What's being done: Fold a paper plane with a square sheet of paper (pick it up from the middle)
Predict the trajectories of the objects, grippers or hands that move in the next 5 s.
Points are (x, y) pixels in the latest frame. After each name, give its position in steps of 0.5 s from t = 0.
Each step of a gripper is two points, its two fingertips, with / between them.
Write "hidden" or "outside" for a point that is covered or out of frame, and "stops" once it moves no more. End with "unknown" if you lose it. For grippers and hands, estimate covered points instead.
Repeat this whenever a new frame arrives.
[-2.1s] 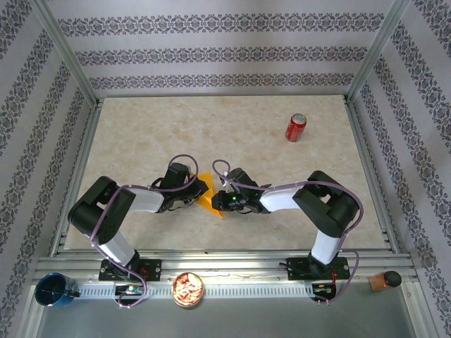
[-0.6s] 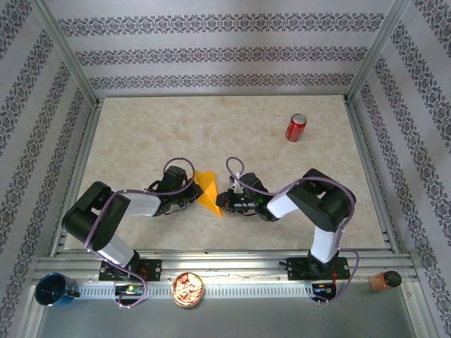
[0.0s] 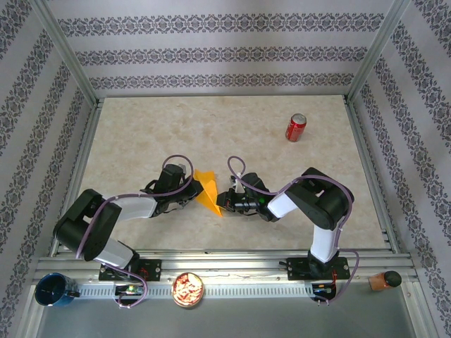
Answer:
robot's left gripper: (202, 188)/(202, 188) (210, 187)/(210, 187) (210, 188)/(210, 188) (210, 188)/(211, 188) (204, 188)/(205, 187) (201, 195)/(201, 195) (201, 196)/(201, 196) (209, 183)/(210, 183) stops

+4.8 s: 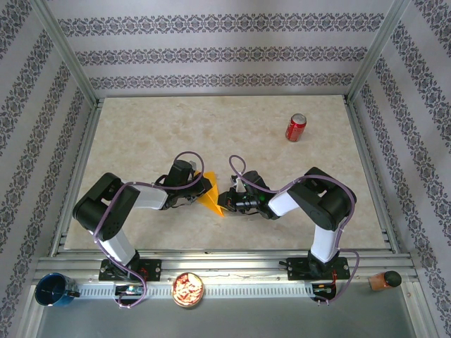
robot's left gripper: (211, 186)/(211, 186) (212, 185)/(212, 185) (213, 186)/(213, 186) (214, 186)/(214, 186) (214, 187)/(214, 187) (214, 187)/(215, 186) (212, 182)/(214, 180) (211, 182)/(213, 181) (213, 184)/(215, 183) (205, 192)/(205, 192) (203, 194)/(203, 194)

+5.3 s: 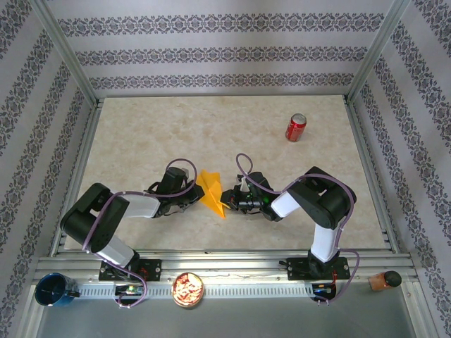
robot's left gripper: (203, 193)/(204, 193) (213, 180)/(213, 180) (213, 187)/(214, 186) stops
robot's right gripper: (219, 200)/(219, 200) (219, 200)/(219, 200) (219, 200)/(219, 200) (218, 199)/(219, 200) (223, 195)/(226, 197) (212, 199)/(213, 199) (216, 205)/(217, 206) (220, 211)/(221, 211) (224, 217)/(224, 217) (230, 221)/(230, 221) (214, 208)/(215, 208)

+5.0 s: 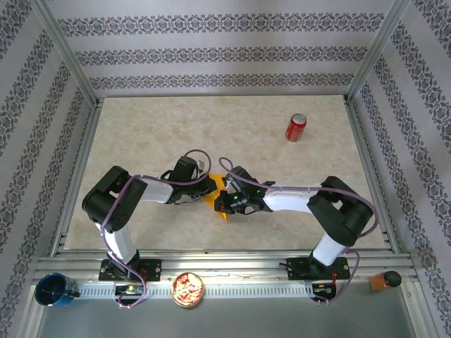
robot's left gripper: (216, 188)/(216, 188) (216, 188)/(217, 188) (216, 188)/(216, 188) (215, 187)/(215, 187) (215, 187)/(215, 187) (211, 188)/(212, 188) (213, 190)/(214, 190) (214, 194)/(215, 194) (205, 188)/(205, 188) (200, 187)/(201, 187) (191, 182)/(191, 182)
robot's right gripper: (214, 209)/(215, 209) (222, 215)/(223, 215) (230, 223)/(230, 223) (218, 199)/(218, 199) (216, 199)/(216, 199) (220, 204)/(221, 204) (222, 207)/(222, 207) stops

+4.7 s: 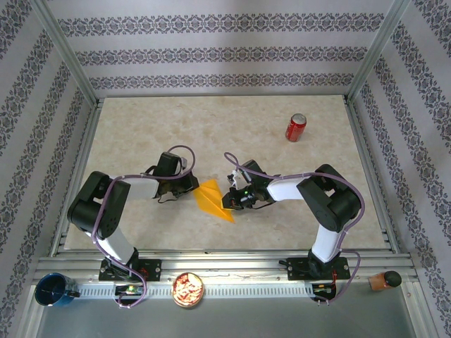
robot's left gripper: (197, 185)/(197, 185) (191, 175)/(191, 175) (213, 196)/(214, 195) (205, 195)/(206, 194) (189, 184)/(190, 184) (208, 190)/(209, 190) (207, 194)/(207, 194) stops
robot's right gripper: (222, 207)/(223, 207) (222, 207)/(223, 207) (222, 207)/(223, 207) (222, 207)/(223, 207) (222, 207)/(223, 207) (222, 207)/(223, 207) (221, 209)/(221, 209) (211, 205)/(211, 205) (217, 211)/(217, 211) (231, 226)/(232, 226) (229, 209)/(229, 209)

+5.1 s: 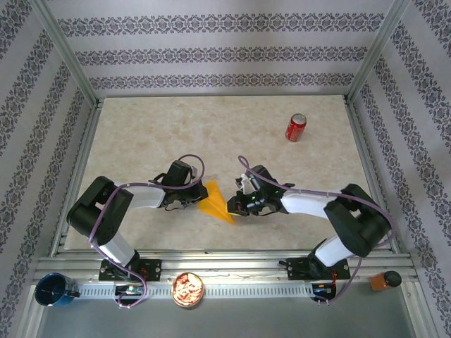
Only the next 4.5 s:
robot's left gripper: (207, 195)/(207, 195) (207, 195)/(207, 195) (214, 192)/(215, 191) (222, 206)/(222, 205) (221, 206)/(221, 206) (220, 205)/(220, 205) (208, 195)/(208, 195) (194, 186)/(195, 185) (214, 191)/(214, 191) (216, 195)/(217, 195)
robot's right gripper: (226, 211)/(227, 211) (224, 216)/(224, 216) (225, 217)/(225, 217) (225, 217)/(226, 217) (226, 215)/(226, 215) (227, 217)/(227, 217) (227, 217)/(227, 217) (227, 217)/(227, 217) (227, 214)/(230, 215) (237, 216)/(241, 218)

